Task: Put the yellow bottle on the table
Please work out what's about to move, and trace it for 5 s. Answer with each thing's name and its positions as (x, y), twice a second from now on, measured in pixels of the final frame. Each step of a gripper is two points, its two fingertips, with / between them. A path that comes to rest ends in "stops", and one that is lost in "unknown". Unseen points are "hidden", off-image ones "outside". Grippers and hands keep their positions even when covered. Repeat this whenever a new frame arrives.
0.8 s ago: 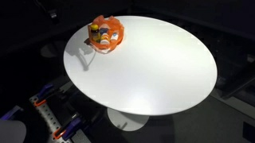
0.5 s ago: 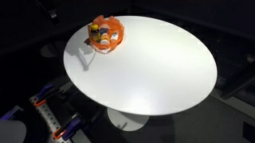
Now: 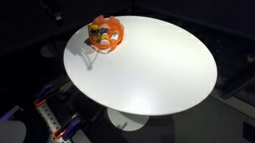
gripper: (61, 26)/(54, 22) (79, 25)/(70, 19) (94, 27)/(84, 21) (99, 28)/(88, 23) (101, 28)/(90, 23) (106, 22)/(94, 18) (109, 22)/(98, 19) (109, 27)/(98, 24) (110, 29)/(99, 27) (111, 28)/(100, 26) (110, 25)/(99, 23)

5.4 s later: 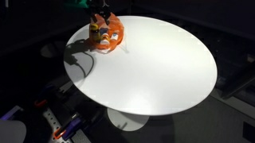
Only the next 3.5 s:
dark bottle with yellow cap and label: (95, 33) (95, 33) (95, 33) (95, 31) (100, 25) (109, 29) (118, 45) (124, 55)
gripper: (108, 25)/(97, 22) (103, 27)/(92, 24) (101, 29)/(94, 26) (99, 27)/(94, 25) (101, 16)/(95, 15) (119, 19)/(113, 18) (130, 38)/(125, 36) (129, 51)/(124, 48)

